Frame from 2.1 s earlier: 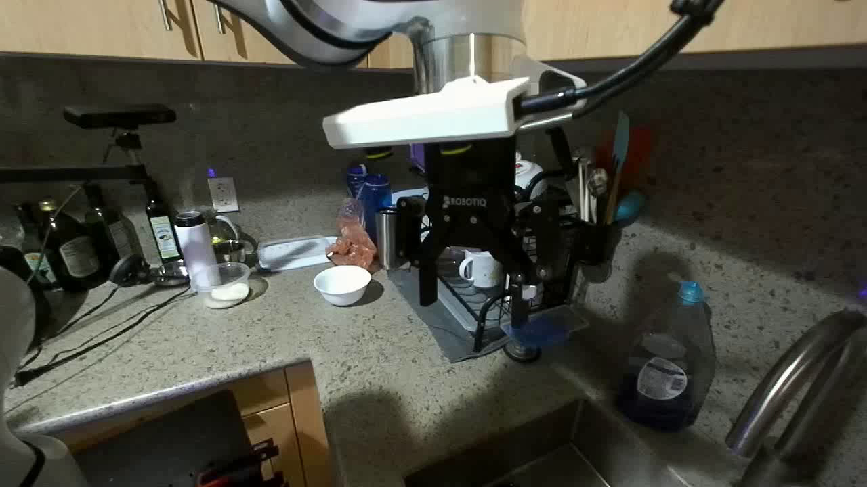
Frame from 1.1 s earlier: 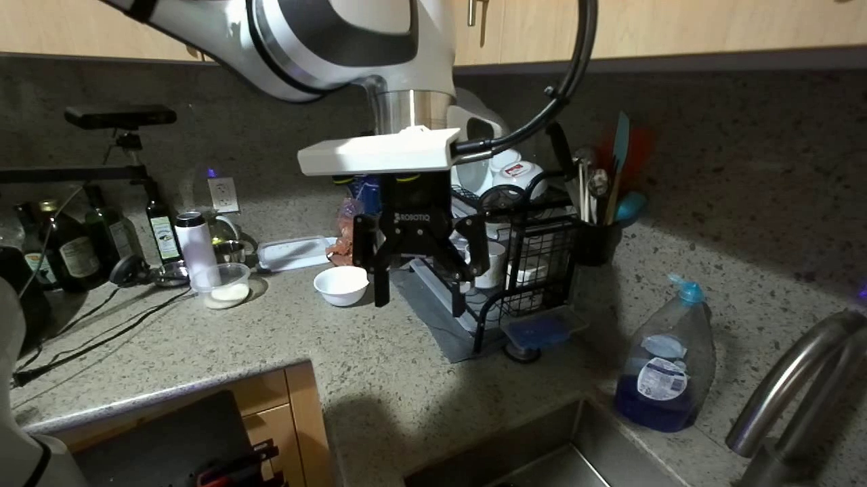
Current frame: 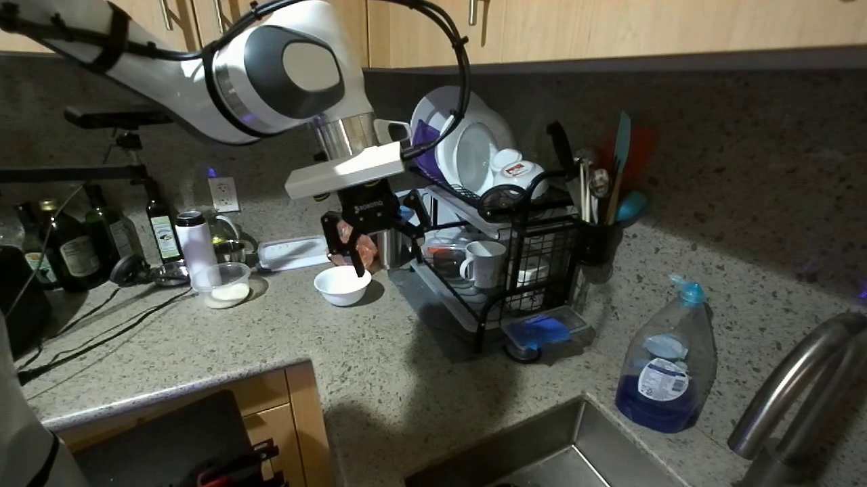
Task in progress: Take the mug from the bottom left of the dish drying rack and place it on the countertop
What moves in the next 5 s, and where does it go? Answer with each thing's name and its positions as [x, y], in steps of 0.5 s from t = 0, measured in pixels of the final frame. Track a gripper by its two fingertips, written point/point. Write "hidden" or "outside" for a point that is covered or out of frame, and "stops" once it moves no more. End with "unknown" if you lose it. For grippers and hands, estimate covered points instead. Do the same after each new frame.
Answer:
gripper: [419, 260]/[365, 273] [419, 259]/[365, 273] [415, 248]/[368, 261] [403, 238]/[360, 250] [401, 248]/[361, 255] [417, 266]/[380, 264] [415, 274]/[379, 271] [422, 274]/[388, 269] [423, 256]/[393, 251] [439, 258]/[410, 254] [442, 258]/[414, 255]

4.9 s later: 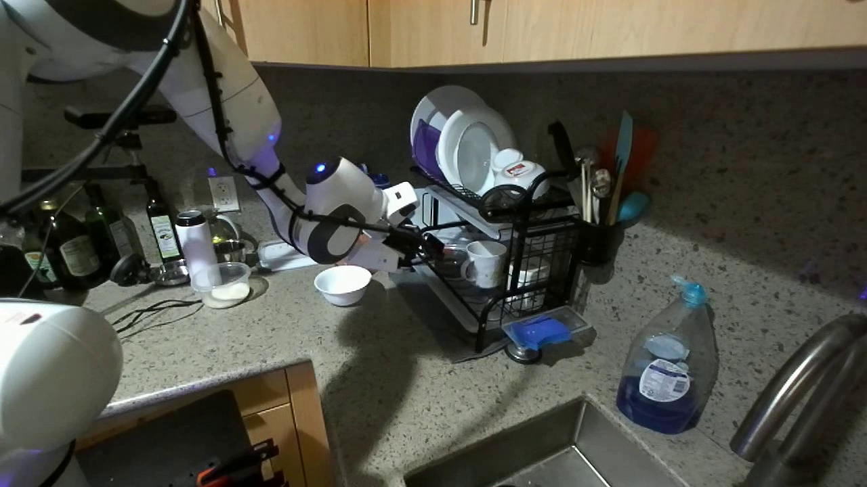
gripper: [442, 257]/[413, 254] [436, 268]/[407, 268] [406, 278]/[374, 287] [399, 275]/[365, 294] [394, 265]/[363, 291] [386, 264]/[354, 288] [383, 266]/[353, 291] [379, 262]/[356, 287] [384, 248]/[372, 271] [402, 250]/[398, 271] [421, 257]/[425, 279]

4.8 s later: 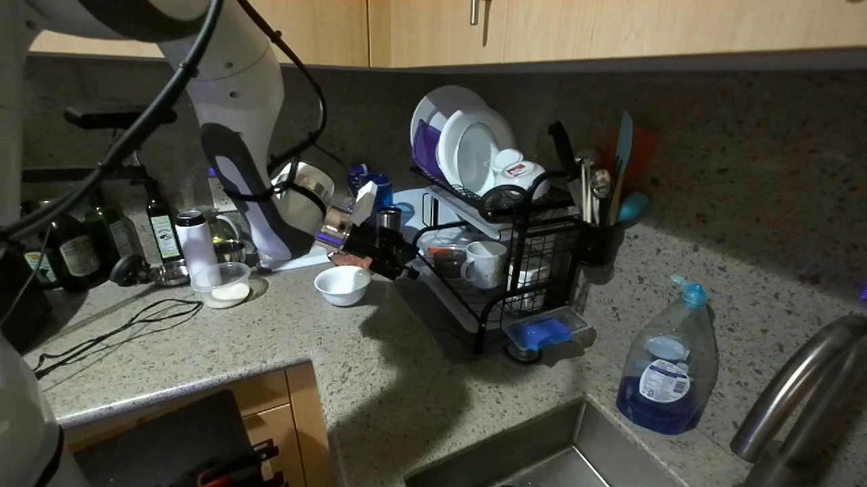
gripper: [416, 253]/[416, 275] [424, 261]/[435, 281] [418, 262]/[434, 279] [417, 262]/[432, 279] [409, 257]/[426, 269] [422, 261]/[439, 269] [434, 258]/[456, 264] [439, 266]/[462, 275] [448, 276]/[460, 282] [450, 281]/[450, 281] [444, 277]/[444, 277]

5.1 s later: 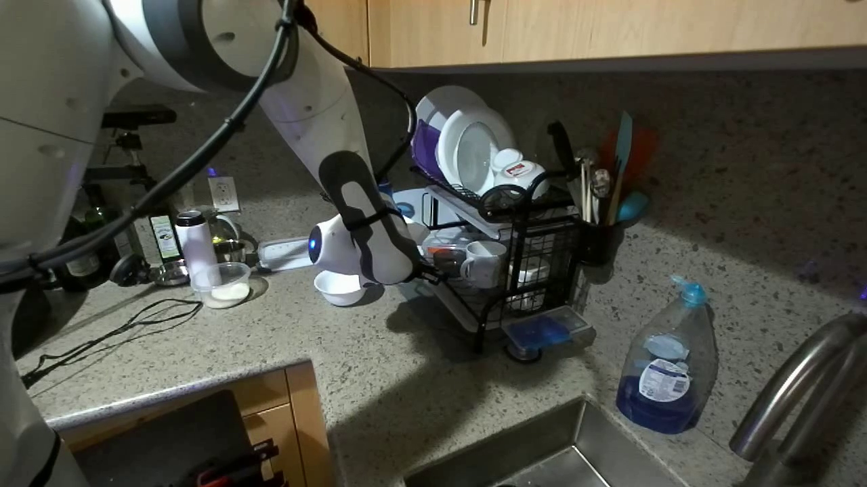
gripper: [444, 276]/[444, 277] [438, 264]/[438, 264] [430, 257]/[442, 265] [428, 256]/[449, 269] [436, 262]/[459, 272] [443, 267]/[466, 276] [454, 266]/[475, 272] [464, 270]/[471, 273] stops

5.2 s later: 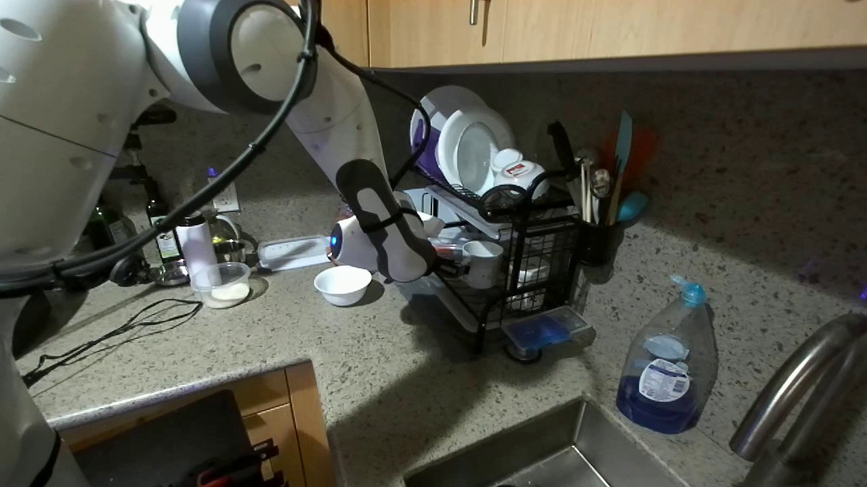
white mug with handle: [480, 264] [476, 265] [472, 265] [468, 265] [466, 265] [466, 266] [466, 265] [465, 263] [464, 260] [459, 260] [452, 261]
gripper: [460, 269]/[465, 271] [456, 268]/[461, 271] [453, 267]/[458, 269] [448, 266]/[453, 268] [446, 263]/[450, 265] [445, 264]/[450, 266] [443, 264]/[448, 266] [443, 259]/[447, 261] [443, 256]/[447, 258] [439, 251]/[443, 253] [434, 252]/[438, 254]

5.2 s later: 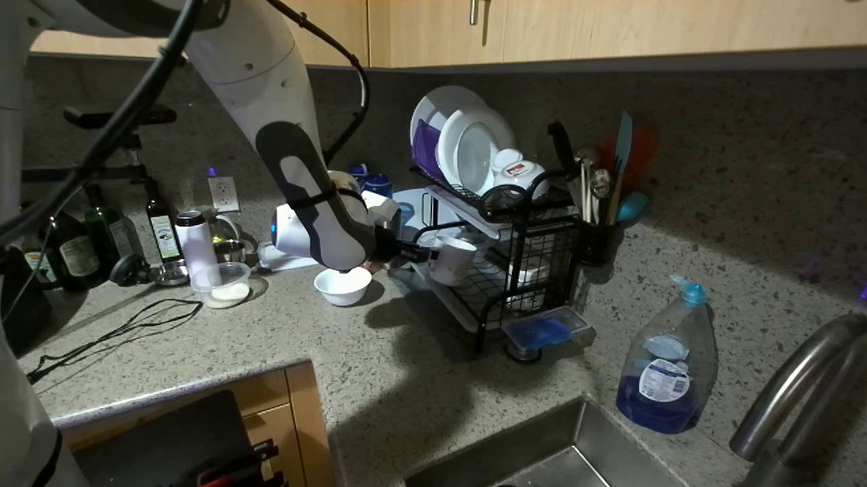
white mug with handle: [450, 261] [441, 264] [431, 267] [423, 270] [417, 274] [412, 278] [412, 283] [412, 289] stops
gripper: [430, 254]/[435, 256] [422, 255]/[426, 257] [411, 258]/[415, 260] [403, 263]/[407, 265] [396, 265]/[400, 267] [392, 271]/[396, 273] [391, 278]/[396, 279] [391, 284]/[396, 285] [393, 290]/[398, 292] stops

